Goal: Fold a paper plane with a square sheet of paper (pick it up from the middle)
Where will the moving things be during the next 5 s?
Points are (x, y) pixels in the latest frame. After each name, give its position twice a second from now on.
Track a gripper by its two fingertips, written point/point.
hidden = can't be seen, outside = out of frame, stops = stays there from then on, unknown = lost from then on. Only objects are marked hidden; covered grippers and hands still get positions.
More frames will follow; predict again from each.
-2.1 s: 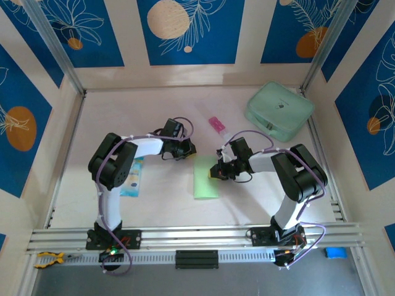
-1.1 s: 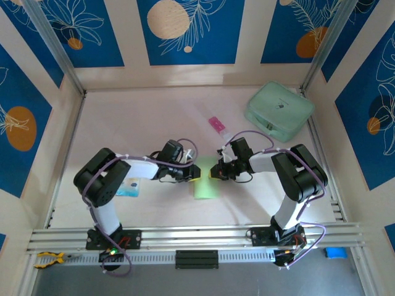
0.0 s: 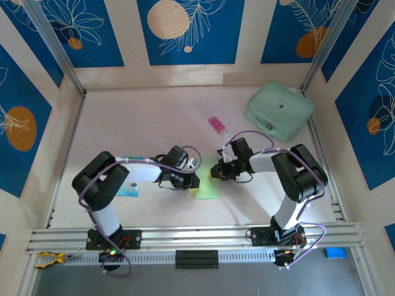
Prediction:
robot's left gripper: (198, 188)/(199, 187) (194, 194)/(196, 194) (190, 182)/(192, 182) (200, 163)/(202, 162) stops
robot's right gripper: (210, 176)/(211, 176) (210, 176)/(211, 176) (209, 177)/(210, 177) (216, 174)/(220, 175) (214, 182)/(219, 185) (215, 191)/(223, 196) (214, 191)/(221, 195) (215, 192)/(222, 196) (212, 189)/(218, 193) (209, 177)/(215, 181) (209, 177)/(212, 180)

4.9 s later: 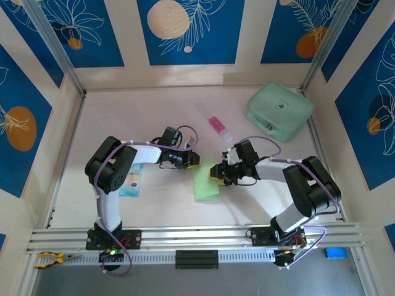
robot's left gripper: (199, 165)/(201, 164) (196, 158)/(202, 156) (191, 166)/(198, 167) (202, 183)/(211, 192) (206, 180)/(215, 196) (207, 182)/(211, 189) (208, 184)/(208, 185) stops
robot's right gripper: (209, 177)/(213, 180) (211, 179)/(212, 180) (211, 174)/(213, 176) (209, 167)/(211, 169) (208, 168)/(211, 169) (209, 167)/(212, 169) (213, 166)/(217, 169) (221, 177)/(223, 179) (214, 188)/(214, 189) stops

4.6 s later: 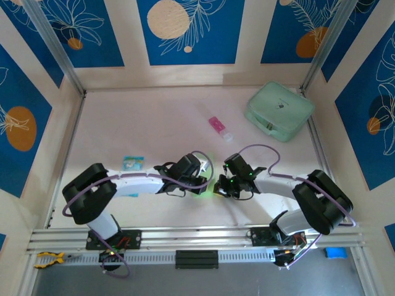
robot's left gripper: (205, 185)/(206, 186) (206, 185)/(207, 185) (205, 185)/(207, 186) (206, 186)/(207, 186) (204, 185)/(204, 185) (200, 183)/(200, 183) (197, 182)/(197, 182) stops

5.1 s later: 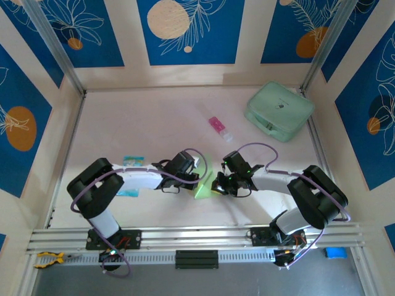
robot's right gripper: (213, 189)/(214, 189) (213, 189)/(214, 189) (211, 185)/(212, 185) (203, 178)/(204, 178) (204, 181)/(204, 181) (206, 179)/(206, 179) (209, 178)/(209, 178) (213, 173)/(214, 173) (219, 171)/(219, 171) (209, 175)/(209, 175) (215, 171)/(216, 171)

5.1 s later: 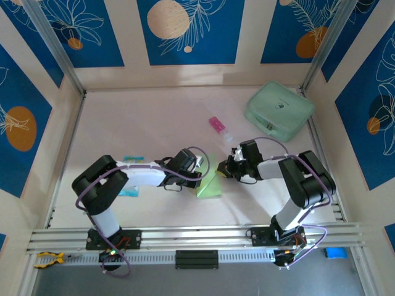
robot's left gripper: (199, 182)/(199, 182) (199, 182)/(199, 182) (194, 180)/(200, 181) (207, 183)/(208, 183) (207, 189)/(208, 190) (206, 194)/(206, 194) (201, 198)/(201, 198) (199, 196)/(199, 196) (207, 189)/(208, 189) stops
robot's right gripper: (216, 170)/(217, 170) (208, 175)/(208, 175) (210, 178)/(210, 178) (210, 178)/(210, 178) (210, 178)/(210, 178) (210, 178)/(210, 178) (210, 178)/(210, 178) (210, 178)/(210, 178) (210, 178)/(210, 178) (211, 177)/(211, 177) (209, 180)/(209, 180)

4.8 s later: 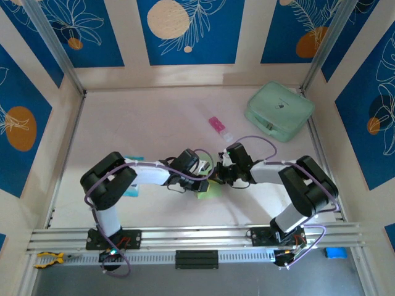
robot's left gripper: (207, 190)/(208, 190) (205, 192)/(205, 192) (201, 195)/(202, 196) (198, 198)/(198, 198) (199, 194)/(200, 194) (200, 194)/(200, 194) (201, 194)/(201, 194) (202, 193)/(202, 193) (203, 192)/(203, 192) stops
robot's right gripper: (208, 178)/(209, 178) (209, 180)/(209, 180) (209, 180)/(209, 180) (209, 180)/(209, 180) (209, 180)/(209, 180) (204, 180)/(204, 180) (206, 185)/(206, 185) (213, 177)/(213, 177) (217, 172)/(217, 172) (215, 166)/(216, 167) (214, 171)/(214, 172)

